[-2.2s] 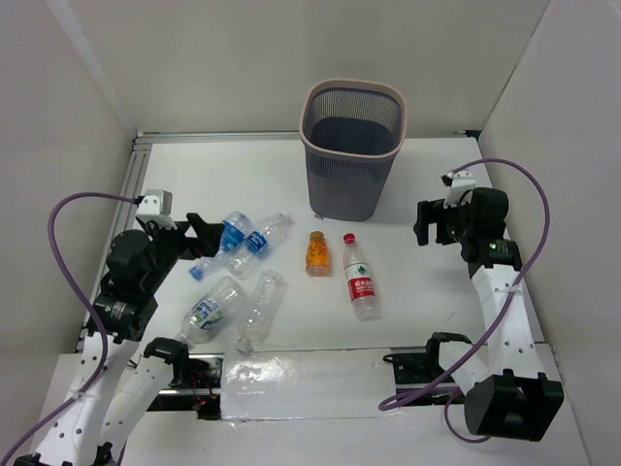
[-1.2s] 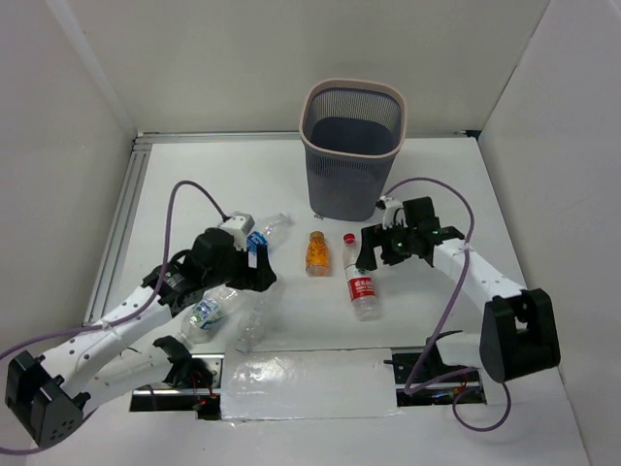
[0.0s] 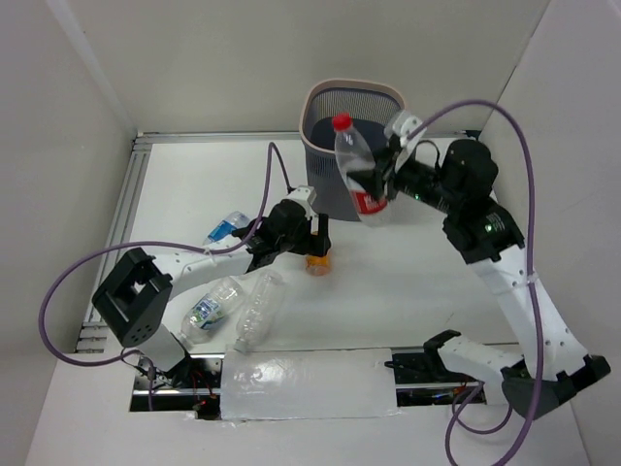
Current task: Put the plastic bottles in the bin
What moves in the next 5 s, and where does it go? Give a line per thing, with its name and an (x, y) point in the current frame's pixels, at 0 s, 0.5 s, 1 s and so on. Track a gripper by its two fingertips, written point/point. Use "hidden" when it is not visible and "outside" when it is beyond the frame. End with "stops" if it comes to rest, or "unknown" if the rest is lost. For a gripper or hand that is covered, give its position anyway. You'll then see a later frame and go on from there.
red-label bottle: (360, 172) (362, 102) (342, 158) (351, 172) (354, 175) (349, 177) (343, 182) (343, 182) (343, 182) hidden (343, 182)
small orange bottle: (317, 254) (319, 254) (324, 257) (331, 223) (341, 121) (331, 159) (315, 175) (315, 175) (315, 175) hidden (315, 175)
clear unlabelled bottle: (260, 310) (260, 310) (260, 310) (260, 310) (260, 310) (260, 310) (260, 310) (263, 301) (273, 251) (295, 170) (325, 141)
grey mesh bin: (351, 149) (351, 149) (351, 149) (351, 149) (350, 150) (342, 152) (335, 155) stops
robot's left gripper: (301, 238)/(329, 244) (308, 247)/(336, 254) (311, 252)/(333, 258) (337, 238)/(356, 255) (339, 93)/(364, 98) (307, 128)/(339, 132) (195, 235)/(229, 229) (181, 266)/(216, 256) (185, 259)/(219, 250) (192, 272)/(225, 263) (197, 290)/(231, 281)
robot's right gripper: (347, 169)/(359, 154) (357, 81)/(390, 65) (383, 116)/(415, 99) (431, 167)/(431, 166) (411, 205)/(430, 192) (353, 271)/(352, 234) (291, 312)/(267, 287) (262, 294)/(247, 279) (299, 251)/(290, 234) (323, 137)/(328, 116) (332, 136)/(349, 100)

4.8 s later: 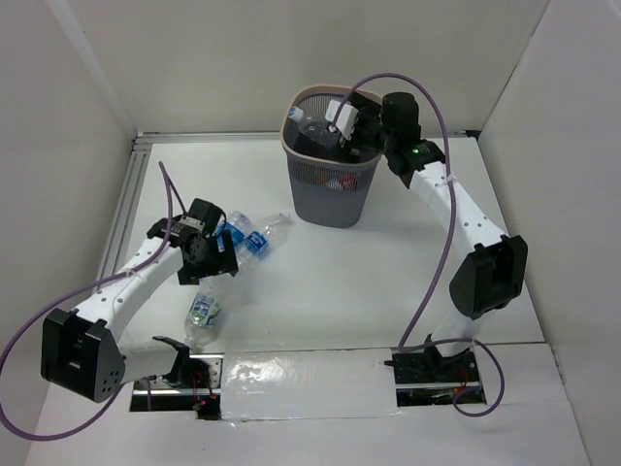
clear unlabelled bottle: (319, 130) (327, 155) (329, 174) stops
bottle with green, blue and white label: (205, 310) (217, 297) (239, 272) (303, 160) (319, 101) hidden hidden hidden hidden hidden hidden
bottle with narrow blue label: (259, 243) (261, 241) (264, 238) (264, 238) (264, 238) (264, 238) (264, 238) (267, 243) (268, 244) (288, 195) (331, 121)
robot's left gripper: (199, 282)/(232, 274) (195, 298)/(228, 292) (230, 256)/(250, 254) (294, 139)/(313, 138) (305, 88)/(316, 78) (309, 96)/(332, 82) (185, 173)/(216, 158) (164, 246)/(195, 228) (182, 244)/(210, 230) (195, 229)/(223, 221) (210, 223)/(236, 222)
robot's right gripper: (334, 145)/(347, 109) (354, 119)/(378, 81) (375, 130)/(377, 127) (377, 173)/(377, 173) (378, 207)/(379, 207) (356, 242)/(362, 202) (293, 269)/(278, 238) (264, 242)/(250, 218) (282, 256)/(271, 244) (259, 188)/(256, 164) (308, 119)/(323, 84)

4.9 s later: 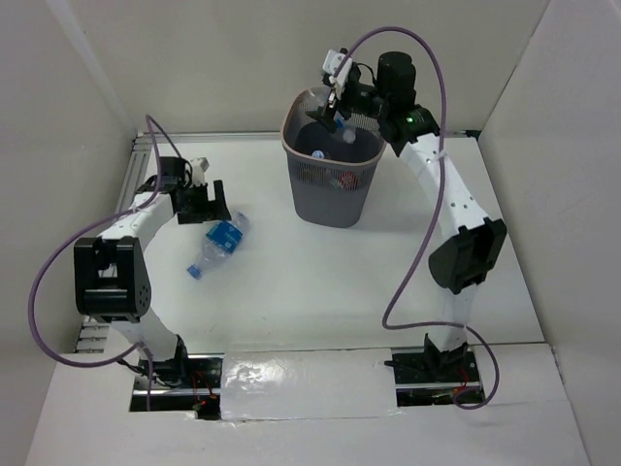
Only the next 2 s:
bottle with narrow blue label: (332, 116) (330, 141) stops
blue-capped bottle with wide blue label: (219, 245) (224, 248) (226, 195) (270, 146) (324, 153)
robot's left gripper: (203, 221)/(230, 218) (227, 233)/(246, 235) (236, 186)/(238, 186) (298, 74)/(300, 75) (326, 55)/(358, 55)
robot's right gripper: (305, 113)/(320, 75) (348, 110)/(369, 76) (376, 135)/(376, 135) (379, 223)/(379, 223) (379, 265)/(391, 229)

